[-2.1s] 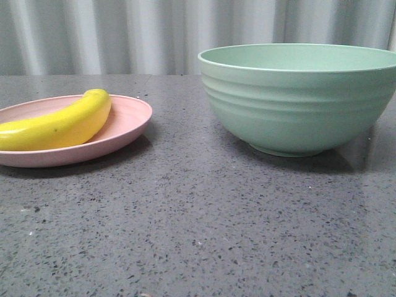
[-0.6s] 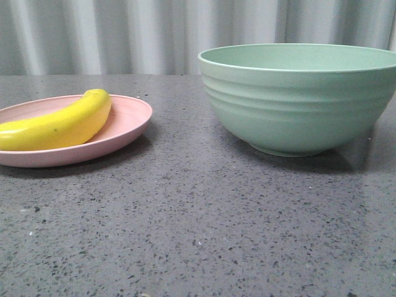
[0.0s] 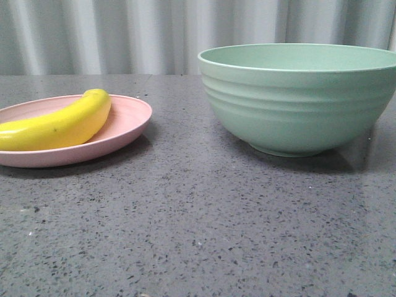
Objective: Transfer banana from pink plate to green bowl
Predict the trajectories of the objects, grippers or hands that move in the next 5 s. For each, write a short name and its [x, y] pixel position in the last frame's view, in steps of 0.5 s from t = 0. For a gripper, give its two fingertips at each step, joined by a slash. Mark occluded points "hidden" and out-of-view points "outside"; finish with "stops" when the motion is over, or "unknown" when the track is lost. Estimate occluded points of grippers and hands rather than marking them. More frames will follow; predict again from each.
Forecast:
left gripper: outside outside outside outside outside outside outside outside [38, 85]/[4, 76] [75, 135]/[23, 122] [76, 147]/[36, 132]

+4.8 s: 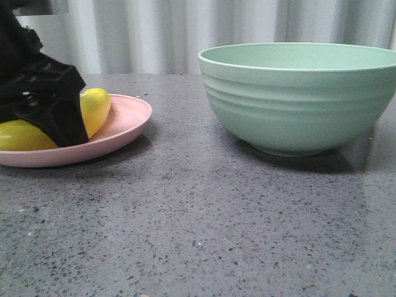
yellow banana: [56, 126] [42, 127] [101, 70] [153, 50] [172, 53] [171, 52] [175, 61] [182, 27] [245, 18] [272, 53] [264, 72]
left gripper: [80, 147]/[34, 132] [69, 147]/[38, 133] [137, 92]/[107, 80] [195, 78]/[163, 63] [216, 83]/[182, 67] [217, 82]/[182, 66] [213, 44]/[170, 36] outside outside outside outside
right gripper: outside outside outside [319, 13]/[312, 0] [287, 39]/[283, 20] [261, 50]/[258, 31] [259, 46]/[256, 29] outside outside outside outside

